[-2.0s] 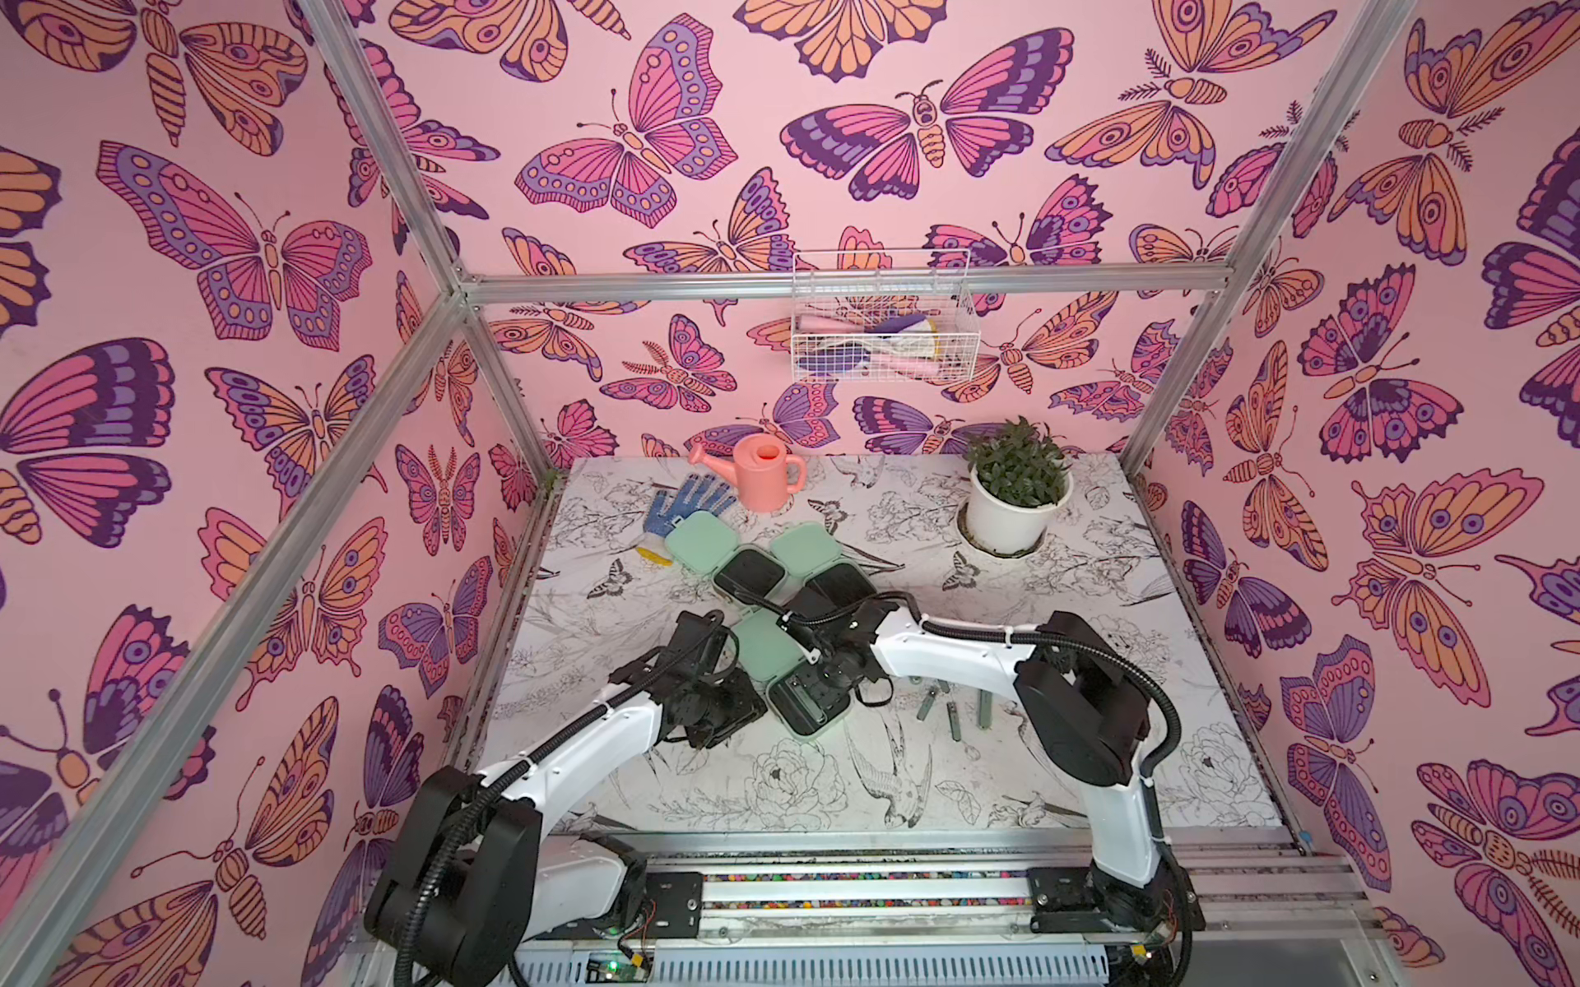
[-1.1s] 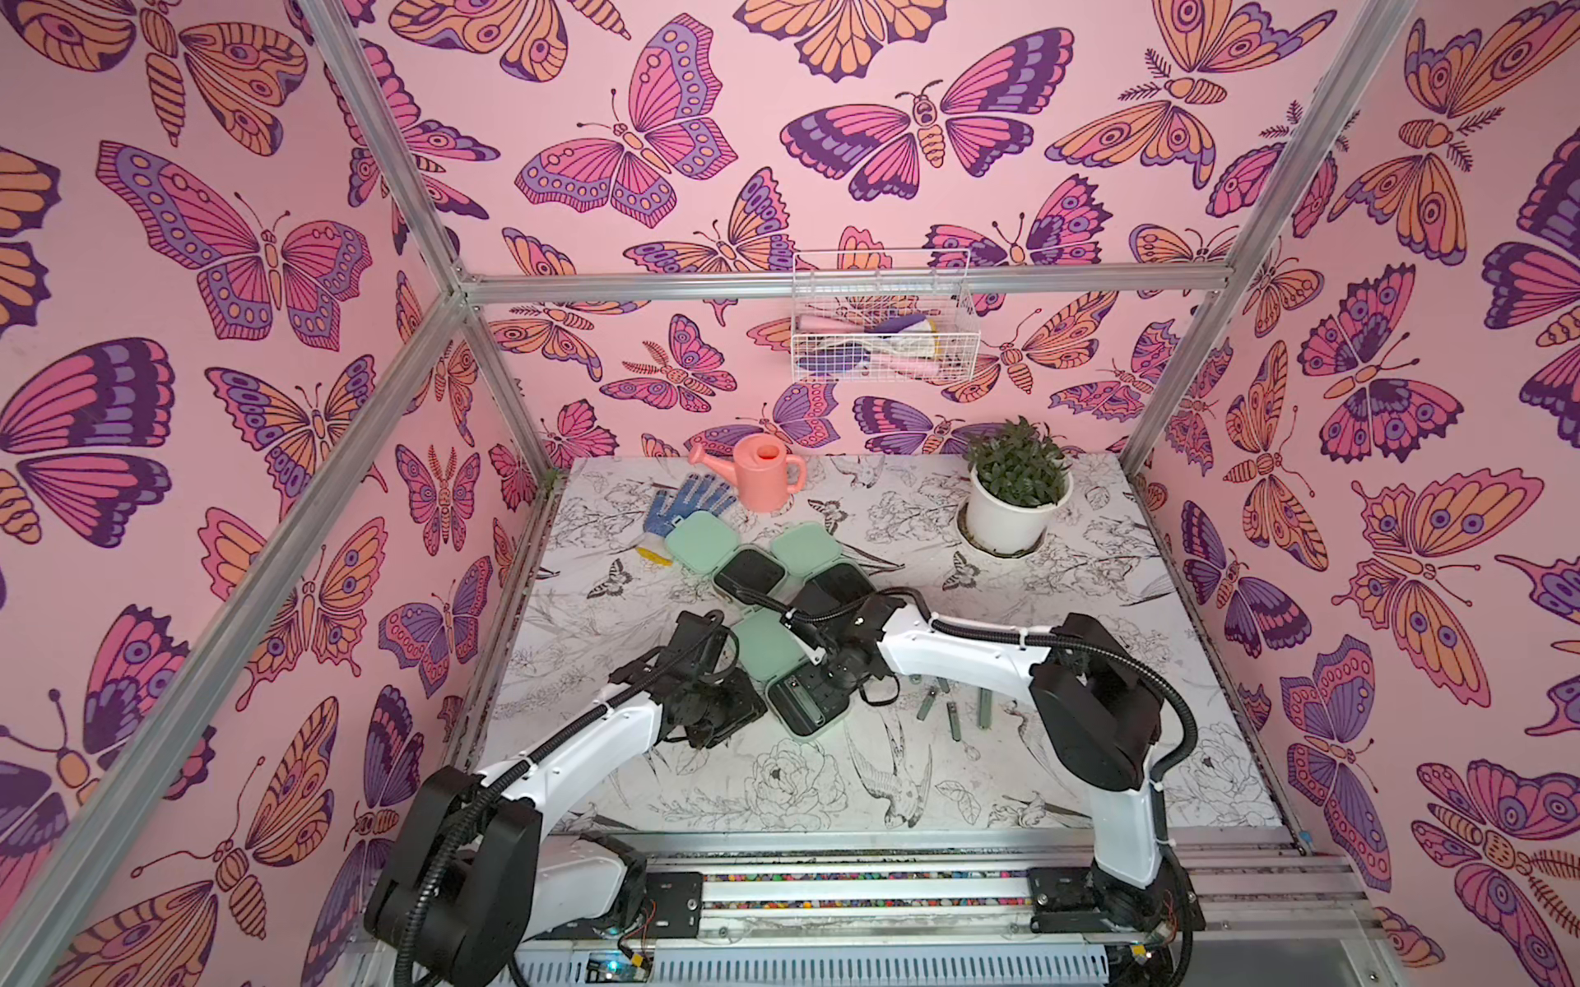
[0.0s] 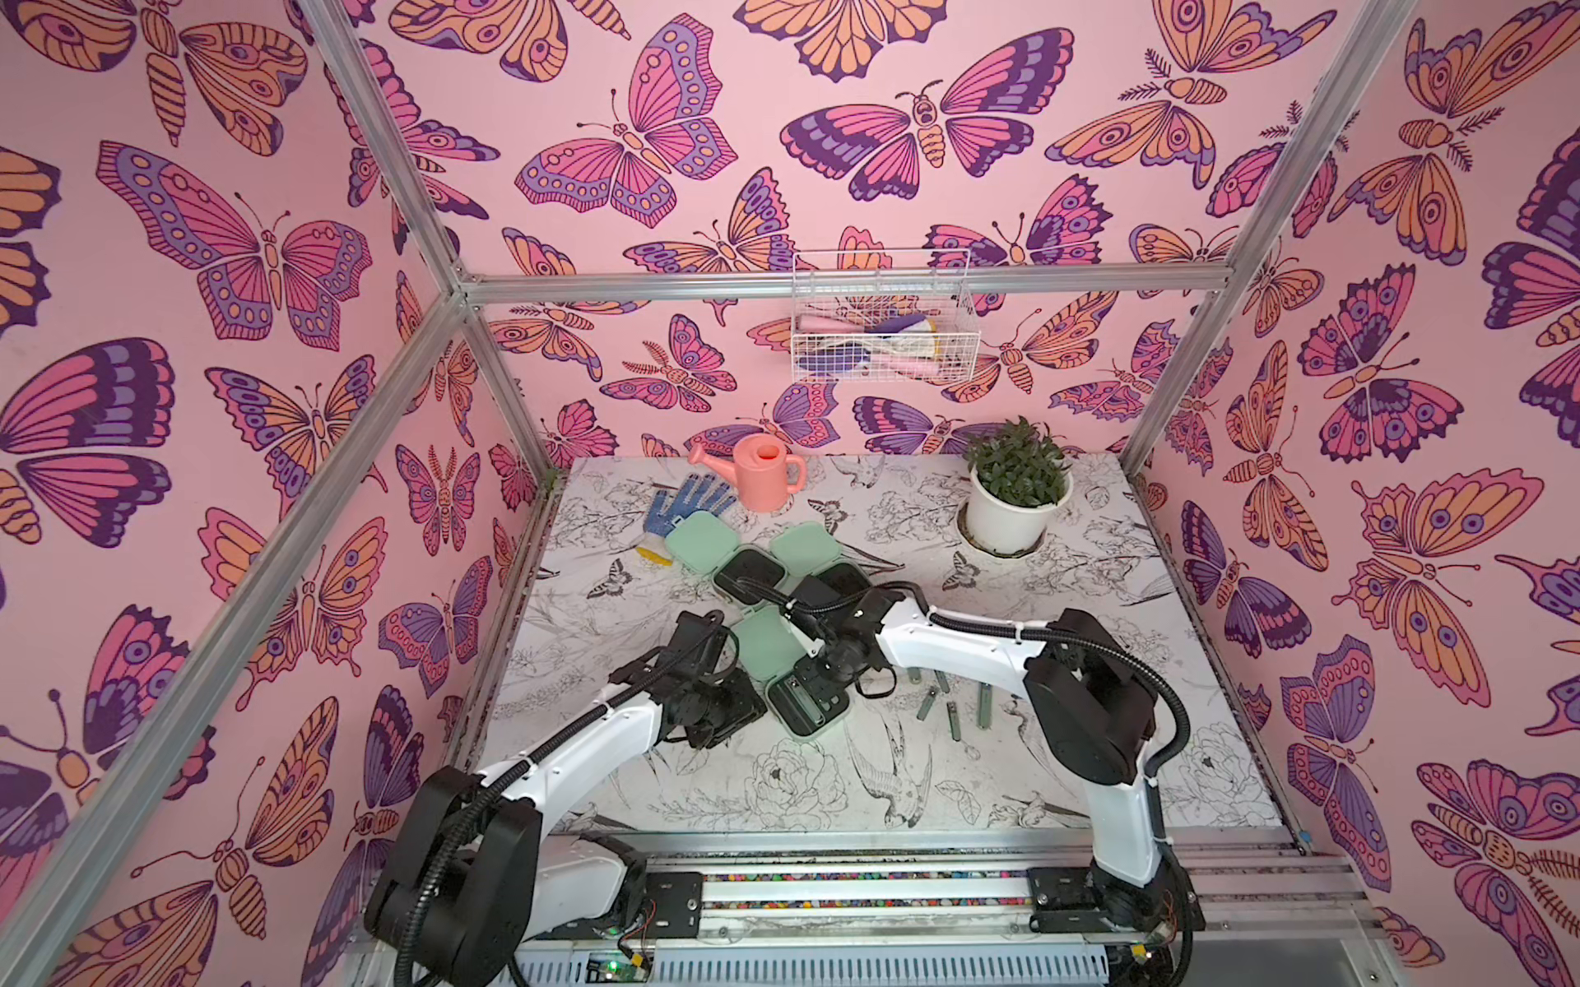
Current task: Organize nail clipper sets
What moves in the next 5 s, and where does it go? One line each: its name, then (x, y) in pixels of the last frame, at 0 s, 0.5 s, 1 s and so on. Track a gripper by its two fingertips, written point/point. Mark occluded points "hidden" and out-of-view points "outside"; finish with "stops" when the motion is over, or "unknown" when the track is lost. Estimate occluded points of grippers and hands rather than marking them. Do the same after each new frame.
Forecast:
robot's left gripper: (739, 724)/(765, 707) (739, 724)/(765, 707) (739, 728)/(765, 712) (739, 728)/(765, 712) (731, 724)/(756, 707) (701, 652)/(719, 630) (718, 629)/(732, 610) (735, 627)/(749, 610) (742, 613)/(756, 597) (740, 615)/(755, 599) (734, 625)/(760, 601)
robot's right gripper: (814, 681)/(818, 678) (814, 678)/(818, 675) (814, 680)/(818, 677) (814, 680)/(818, 678) (813, 673)/(824, 666) (838, 702)/(864, 699) (823, 703)/(849, 711) (828, 710)/(859, 720) stops

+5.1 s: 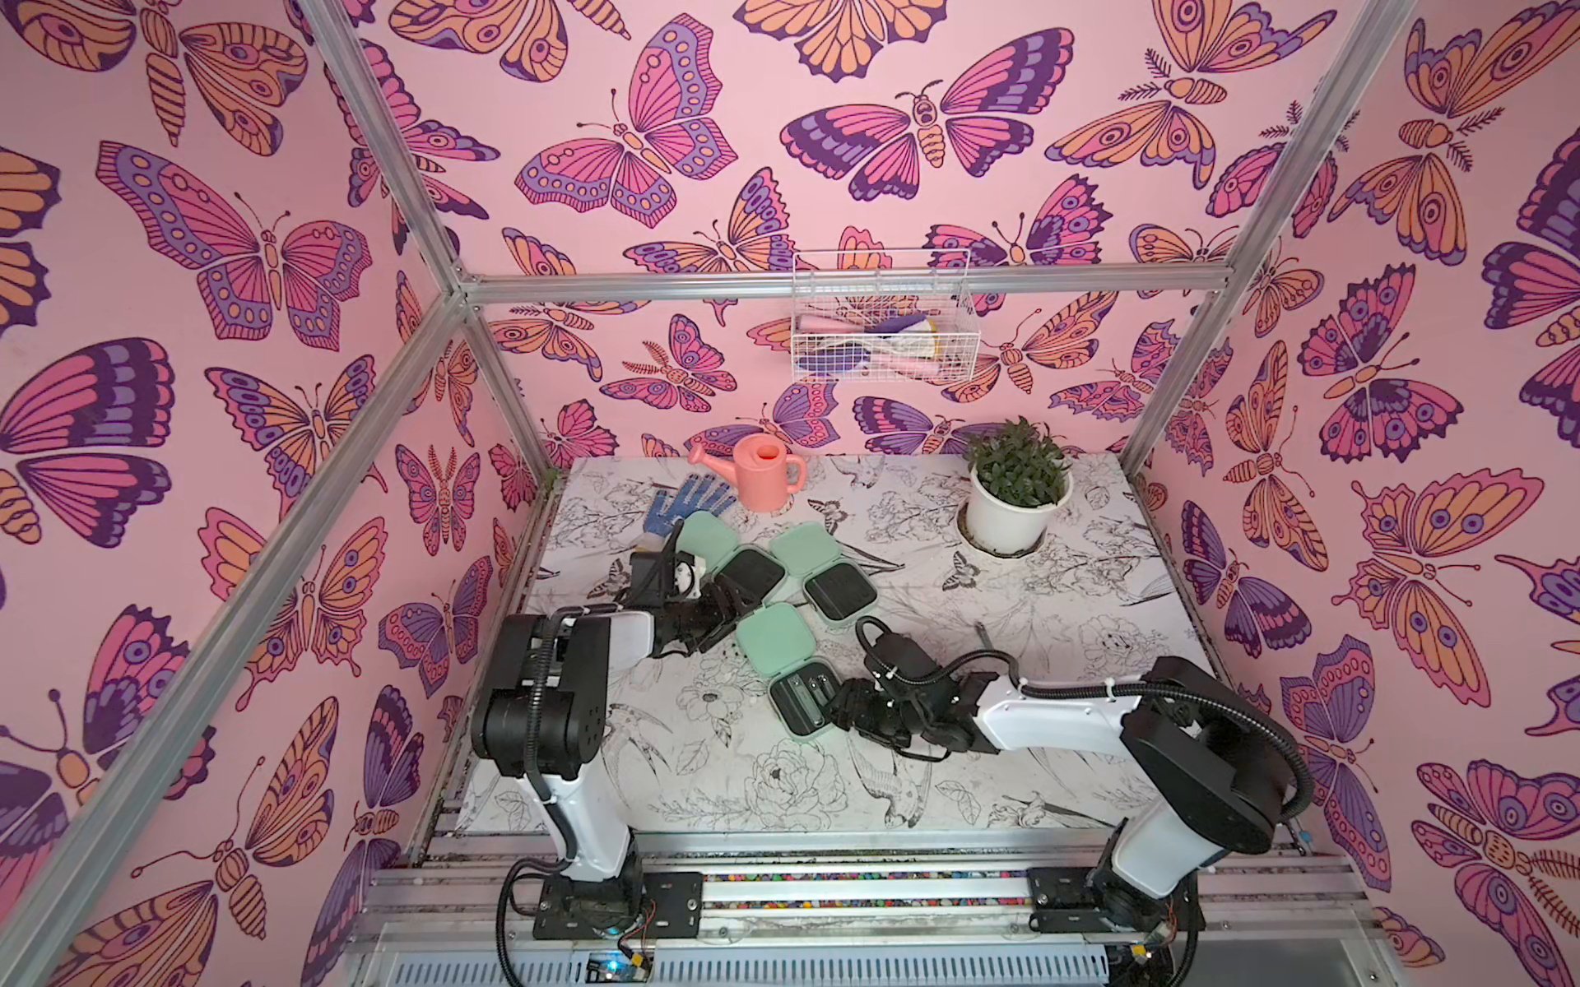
robot's left gripper: (737, 625)/(761, 602) (751, 629)/(772, 609) (748, 625)/(768, 608) (753, 633)/(775, 620) (754, 647)/(782, 633) (781, 660)/(809, 650) (804, 694)/(834, 682) stops
robot's right gripper: (823, 711)/(852, 724) (818, 705)/(846, 720) (815, 696)/(842, 712) (809, 679)/(834, 696) (810, 672)/(835, 688) (848, 678)/(875, 693) (851, 679)/(871, 693) (812, 693)/(825, 705) stops

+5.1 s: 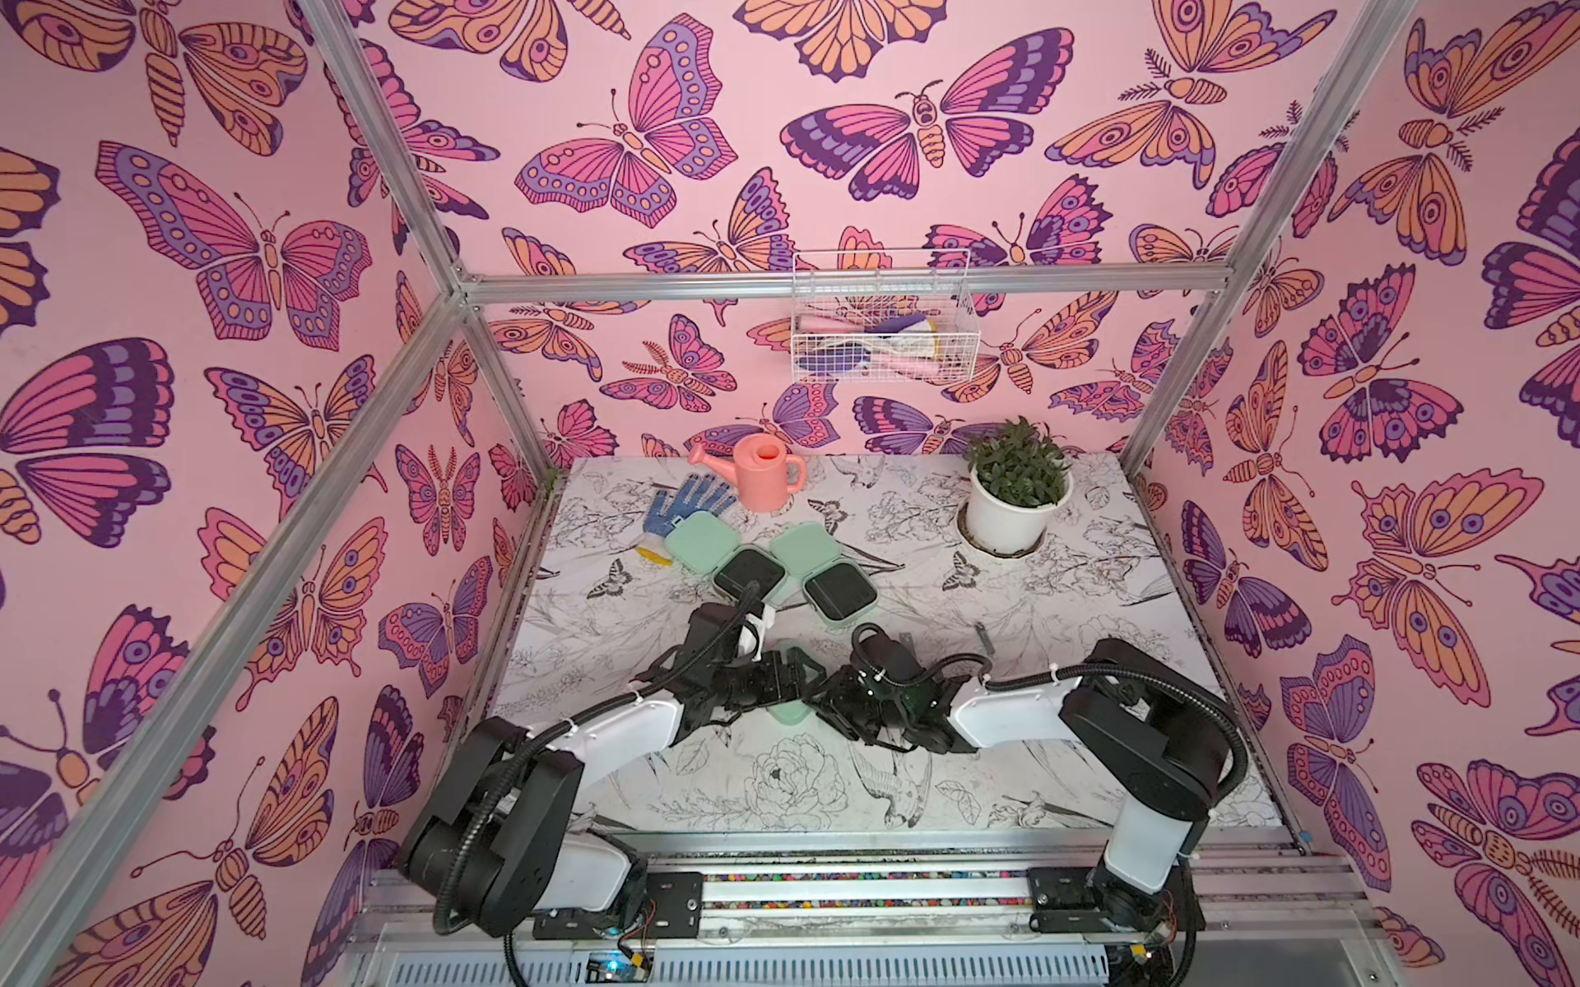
robot's left gripper: (787, 685)/(825, 674) (745, 664)/(785, 652) (756, 669)/(789, 660) (758, 667)/(791, 660) (750, 684)/(786, 677) stops
robot's right gripper: (804, 699)/(815, 711) (803, 699)/(813, 711) (803, 699)/(815, 713) (815, 693)/(833, 707) (808, 700)/(820, 708) (811, 694)/(822, 703) (808, 690)/(822, 701) (805, 694)/(817, 705) (808, 698)/(821, 710) (807, 672)/(815, 679) (808, 663)/(822, 674)

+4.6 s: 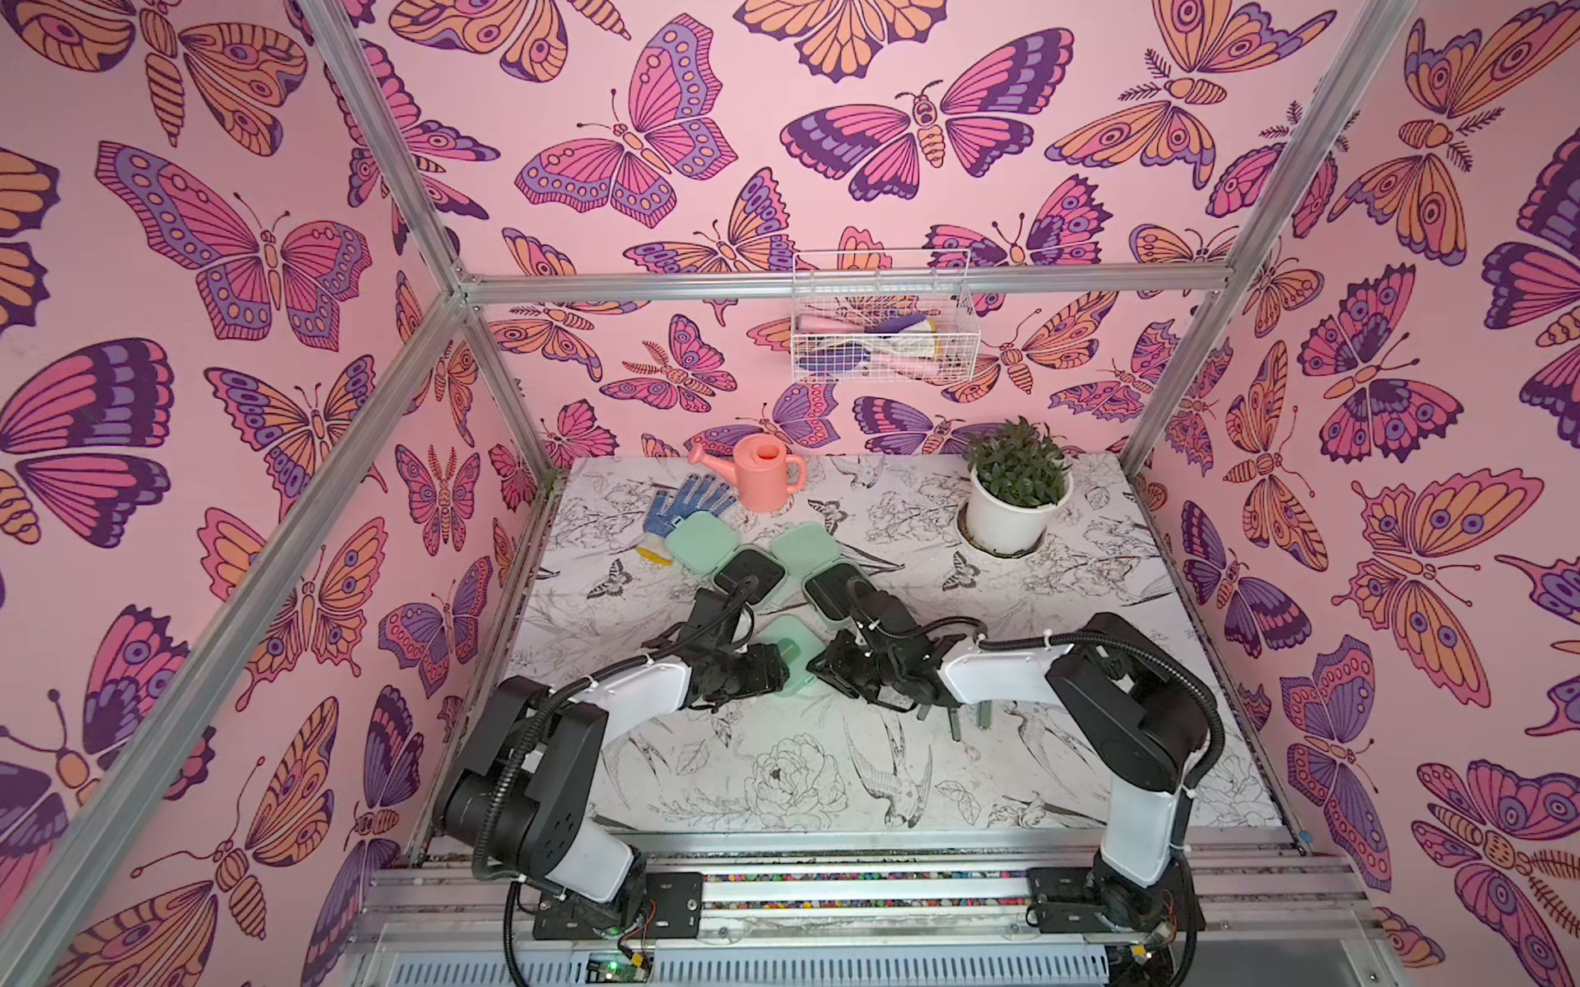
robot's left gripper: (752, 683)/(788, 675) (754, 680)/(790, 671) (755, 677)/(791, 668) (756, 677)/(791, 668) (756, 677)/(791, 668) (756, 678)/(791, 669) (756, 676)/(792, 667) (752, 677)/(794, 666) (723, 657)/(773, 646) (739, 643)/(781, 636) (753, 628)/(790, 623)

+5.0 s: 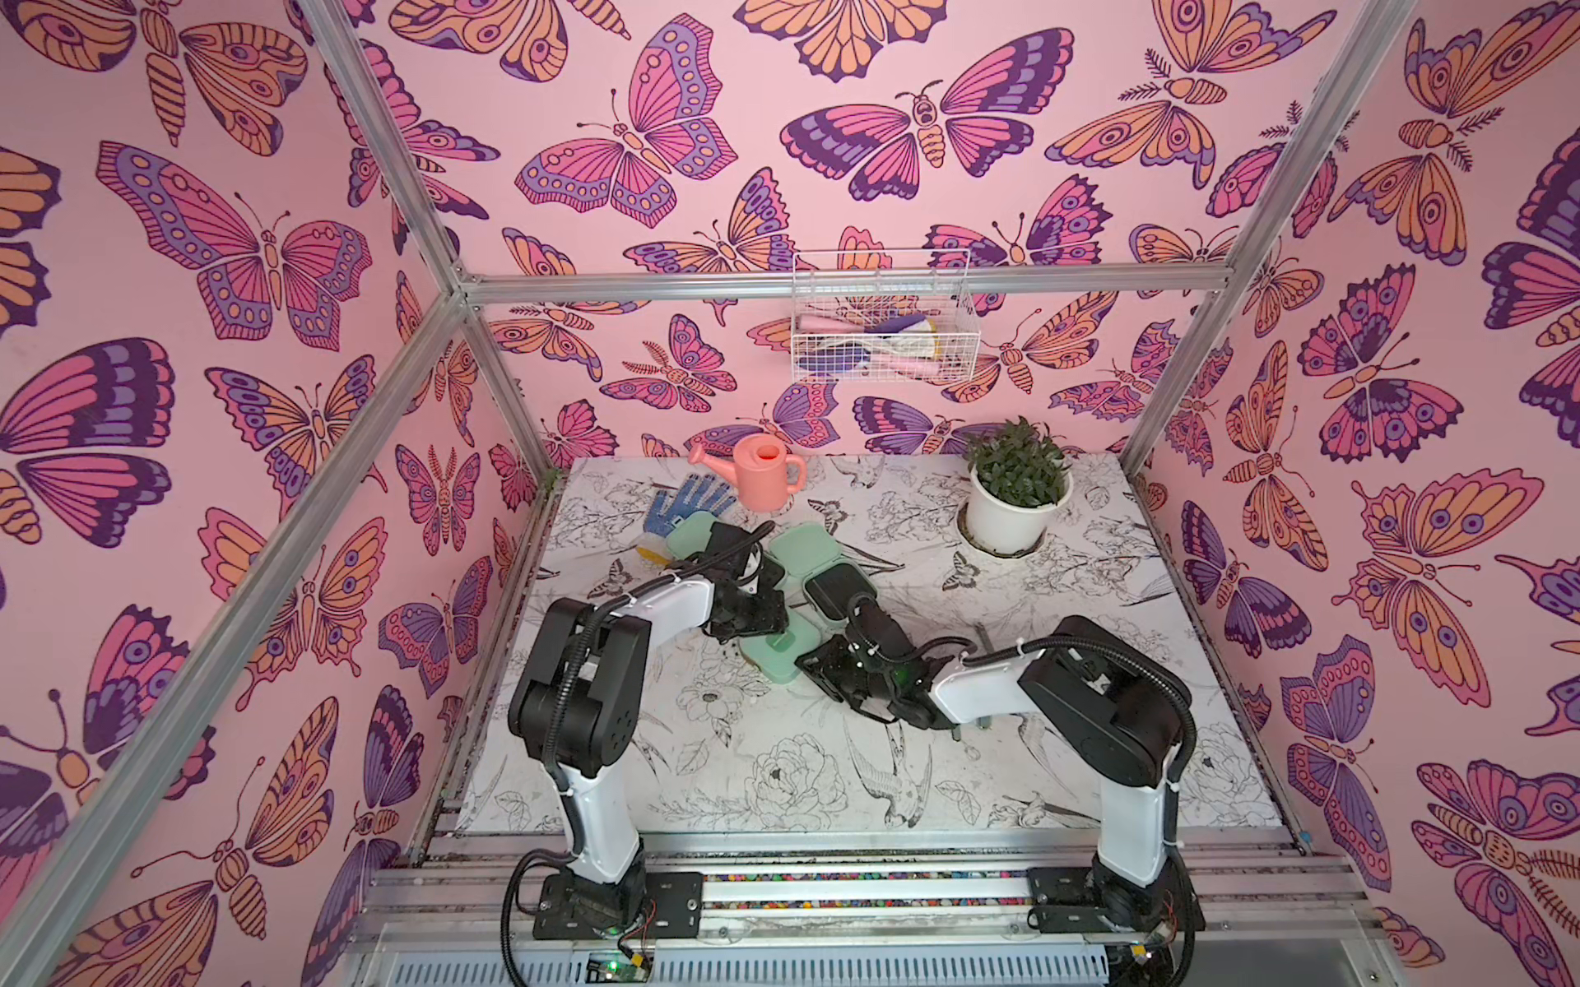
mint green manicure case with tools: (783, 644) (783, 644) (783, 644) (792, 654) (776, 663) (718, 678) (706, 677) stops
robot's left gripper: (754, 628)/(790, 623) (756, 627)/(790, 623) (758, 625)/(791, 622) (761, 649)/(803, 645) (703, 621)/(760, 610) (678, 641)/(735, 622) (723, 606)/(748, 595) (733, 600)/(744, 593) (733, 597)/(744, 591) (732, 601)/(745, 593) (723, 590)/(743, 578)
robot's right gripper: (796, 663)/(803, 671) (797, 663)/(803, 670) (796, 664)/(803, 671) (817, 665)/(840, 675) (797, 656)/(814, 662) (728, 671)/(742, 678) (817, 626)/(836, 633) (916, 643)/(934, 648) stops

